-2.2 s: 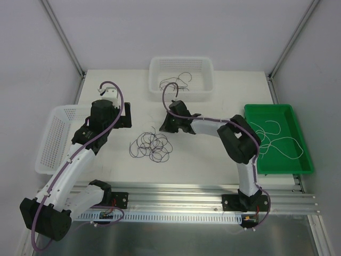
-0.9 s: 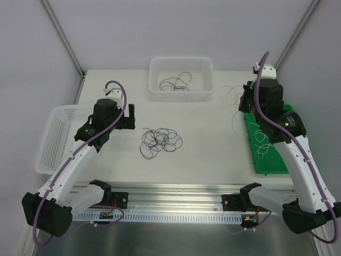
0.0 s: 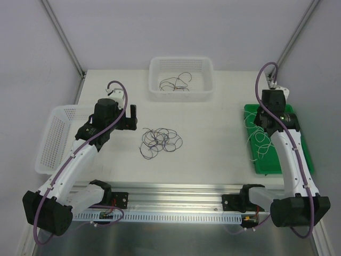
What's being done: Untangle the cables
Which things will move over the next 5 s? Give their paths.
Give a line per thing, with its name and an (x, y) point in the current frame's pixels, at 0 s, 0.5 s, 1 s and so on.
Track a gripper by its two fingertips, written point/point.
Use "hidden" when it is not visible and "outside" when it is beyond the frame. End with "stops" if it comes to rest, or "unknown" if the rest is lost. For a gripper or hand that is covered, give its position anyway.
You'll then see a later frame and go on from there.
white cable: (254, 133) (266, 137) (269, 135) (270, 133) stops
dark brown cable: (160, 140) (160, 140) (160, 140) (160, 140) (160, 140) (162, 140) (165, 140) (169, 140) (173, 140) stops
dark purple cable: (157, 143) (157, 143) (157, 143) (157, 143) (157, 143) (156, 143) (156, 141) (155, 139) stops
dark purple cable: (165, 141) (165, 141) (165, 141) (165, 141) (165, 141) (167, 141) (175, 142) (183, 143) (191, 144) stops
robot's left gripper: (117, 117)/(137, 120) (118, 117)/(137, 120) (121, 119)/(139, 122) (132, 127)/(149, 130) (137, 134)/(153, 138) (146, 139)/(147, 139) (140, 128)/(141, 128) (127, 120)/(127, 120) stops
robot's right gripper: (263, 121)/(263, 121) (280, 123)/(280, 123) (267, 120)/(284, 131) (198, 129)/(214, 129) (173, 144)/(186, 141) (178, 143)/(180, 142) (212, 139)/(212, 139) (230, 136)/(230, 136) (206, 141)/(216, 139) (171, 135)/(177, 134) (167, 139)/(171, 139)

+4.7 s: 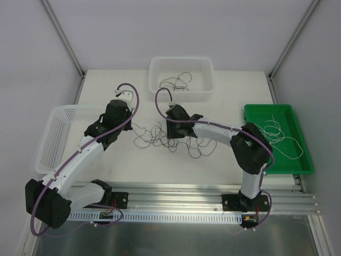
dark brown cable: (173, 140) (175, 136) (180, 129) (205, 128) (206, 128) (203, 128) (199, 127) (195, 125) (198, 126) (198, 133) (183, 139)
dark purple cable: (153, 137) (156, 135) (161, 133) (169, 138) (171, 143) (172, 148) (173, 150) (173, 150) (173, 150) (174, 149) (175, 153)
dark purple cable: (192, 145) (194, 145) (196, 144) (199, 145) (201, 146) (202, 146) (202, 147) (202, 147) (202, 147) (199, 145) (189, 149)
robot's left gripper: (128, 119)/(129, 119) (129, 120)/(130, 120) (130, 121)/(130, 121) (131, 127)/(132, 127) (133, 135)/(134, 135) (132, 130)/(144, 134) (157, 131)/(170, 142) (182, 142)/(193, 155) (199, 147)/(201, 149) (192, 131)/(192, 131) (170, 130)/(171, 130)
robot's right gripper: (168, 136)/(173, 136) (168, 139)/(169, 139) (186, 122)/(186, 122) (229, 119)/(229, 119) (249, 119)/(249, 119) (231, 115)/(231, 115) (208, 116)/(208, 116) (204, 115)/(204, 115) (207, 115)/(207, 115) (215, 127)/(215, 127) (203, 144)/(214, 143)

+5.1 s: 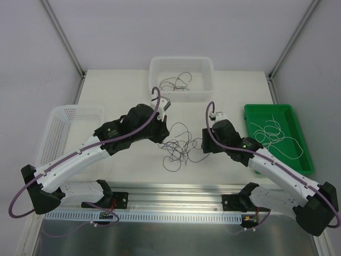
dark brown cable: (180, 140) (180, 140) (179, 140) (177, 139) (171, 135) (164, 129) (148, 106) (145, 76) (166, 69) (177, 69) (180, 80)
dark purple cable: (175, 154) (175, 154) (175, 154) (175, 154) (179, 153) (186, 153) (192, 153) stops
dark purple cable: (188, 150) (188, 150) (187, 150) (187, 150) (188, 149) (194, 147) (200, 149) stops
robot's left gripper: (169, 133)/(169, 133) (169, 135)/(170, 135) (169, 135)/(170, 135) (167, 135)/(168, 135) (157, 133)/(158, 133) (143, 129)/(143, 129) (135, 105)/(136, 105) (134, 71)/(135, 71) (154, 52)/(154, 52) (166, 52)/(167, 53) (157, 80)/(174, 83)
robot's right gripper: (202, 145)/(213, 144) (189, 149)/(197, 143) (177, 154)/(187, 146) (172, 147)/(180, 141) (182, 143)/(182, 143) (210, 140)/(210, 140) (224, 149)/(228, 149) (214, 150)/(232, 149) (212, 154)/(230, 151) (214, 157)/(232, 153) (213, 157)/(231, 154)

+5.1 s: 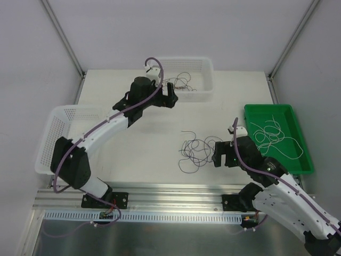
dark purple cable: (193, 153) (193, 153) (193, 153) (180, 141) (147, 115) (129, 114) (127, 114) (126, 114) (123, 112) (115, 111) (110, 105)
dark purple cable: (202, 149) (202, 149) (202, 149) (193, 149) (182, 144) (157, 136) (155, 136) (153, 136) (168, 137) (189, 140) (200, 142)
robot's left gripper: (161, 94)/(178, 98) (172, 151)/(186, 161) (181, 161)/(182, 162) (169, 135)/(169, 135) (119, 95)/(119, 95) (115, 86)/(115, 86) (110, 94)/(111, 95) (111, 97)/(112, 97) (104, 97)/(105, 97) (81, 89)/(82, 89) (42, 52)/(43, 52)
robot's right gripper: (213, 157)/(231, 155) (210, 158)/(228, 158) (206, 157)/(223, 157) (203, 158)/(217, 159) (212, 156)/(214, 156) (193, 149)/(205, 147) (160, 132)/(173, 126) (154, 138)/(165, 131) (182, 135)/(182, 135) (214, 143)/(214, 143) (219, 143)/(219, 143)

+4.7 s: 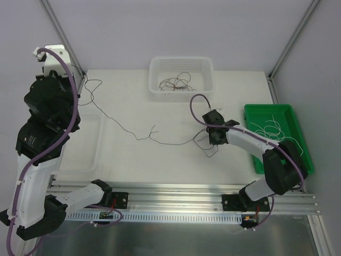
dark purple cable: (111, 111) (94, 100) (73, 95) (99, 112) (95, 115) (91, 121) (97, 130) (99, 134) (98, 135) (96, 135) (95, 133)
dark purple cable: (198, 142) (202, 142) (204, 143) (204, 146) stops
robot's left gripper: (58, 75)/(59, 75) (31, 40)/(32, 39) (57, 54)/(58, 54) (70, 63)/(71, 63) (44, 51)/(45, 51) (40, 62)/(42, 62) (52, 95)/(54, 94) (63, 123)/(83, 115) (100, 133)/(118, 124) (109, 139)/(120, 129) (111, 135)/(114, 132)
robot's right gripper: (217, 141)/(217, 141) (220, 145)/(220, 145) (214, 147)/(216, 146) (197, 149)/(215, 145) (199, 149)/(216, 145) (198, 151)/(216, 147) (199, 154)/(217, 150) (199, 155)/(217, 151) (201, 157)/(218, 153) (200, 160)/(217, 155) (199, 161)/(215, 154)

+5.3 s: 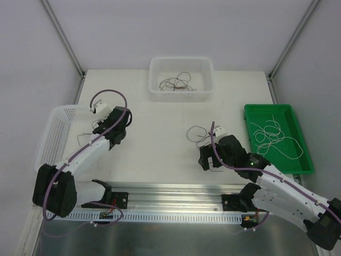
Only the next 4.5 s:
dark purple cable: (93, 132) (90, 125) (90, 130) (90, 130) (90, 130) hidden hidden (90, 130) stops
dark purple cable: (205, 147) (205, 147) (205, 147) (205, 147) (205, 147) (203, 147) (189, 145) (184, 140) (187, 140) (190, 143)
robot's left gripper: (113, 124)/(114, 124) (83, 107)/(83, 107) (71, 130)/(87, 118) (103, 124)/(121, 121) (115, 128)/(132, 128) (119, 129)/(135, 130) (123, 131)/(138, 132) (139, 138)/(152, 140) (157, 142)/(169, 150) (171, 141)/(182, 153)
robot's right gripper: (199, 161)/(215, 154) (199, 161)/(215, 154) (202, 162)/(218, 156) (211, 150)/(228, 149) (213, 152)/(219, 153) (215, 155)/(215, 155) (194, 140)/(194, 140) (197, 117)/(197, 117) (196, 130)/(196, 130) (200, 134)/(200, 134)

